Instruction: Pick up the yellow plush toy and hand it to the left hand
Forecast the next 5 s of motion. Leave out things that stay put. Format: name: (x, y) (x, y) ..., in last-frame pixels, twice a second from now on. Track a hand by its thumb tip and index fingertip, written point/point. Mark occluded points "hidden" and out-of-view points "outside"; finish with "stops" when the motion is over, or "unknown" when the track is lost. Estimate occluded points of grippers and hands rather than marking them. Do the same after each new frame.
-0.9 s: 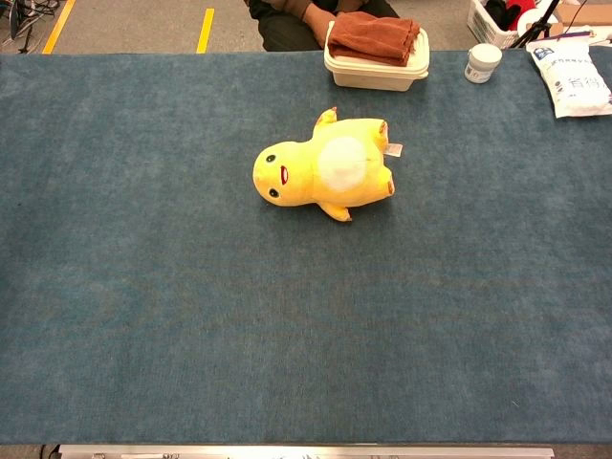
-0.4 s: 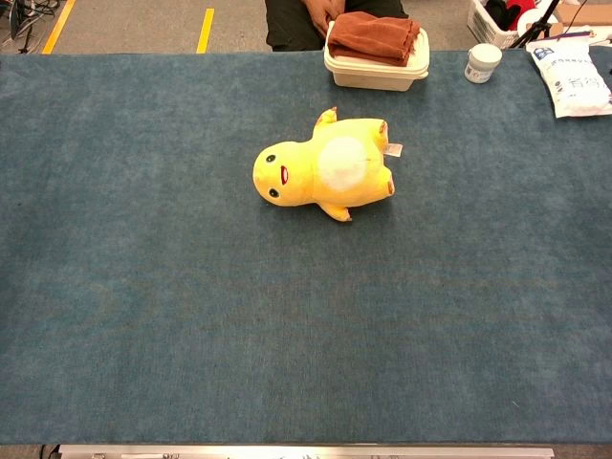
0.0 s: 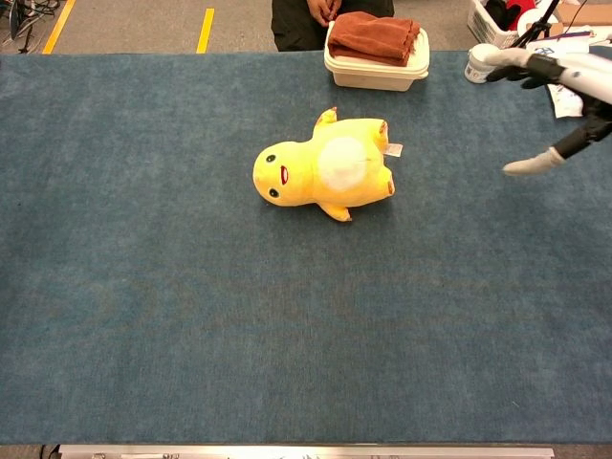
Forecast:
yellow plush toy: (326, 166) (326, 166) (318, 168) (290, 112) (226, 87) (159, 80) (126, 80) (115, 83) (107, 84) (98, 85) (93, 87)
left robot hand: outside outside outside outside (24, 99)/(11, 2) (36, 95)/(37, 3) (65, 95)/(66, 3) (83, 95)/(79, 3) (85, 93)/(80, 22) (81, 91)/(75, 41) (77, 91)/(71, 43)
right robot hand: (504, 169)/(485, 59) (394, 178)/(369, 91) (353, 186)/(341, 122) (330, 135)/(328, 57) (273, 116)/(274, 30) (210, 112)/(212, 24) (173, 112)/(176, 24) (157, 111)/(161, 24) (151, 109)/(154, 21) (147, 110)/(145, 19) (144, 115)/(137, 19)

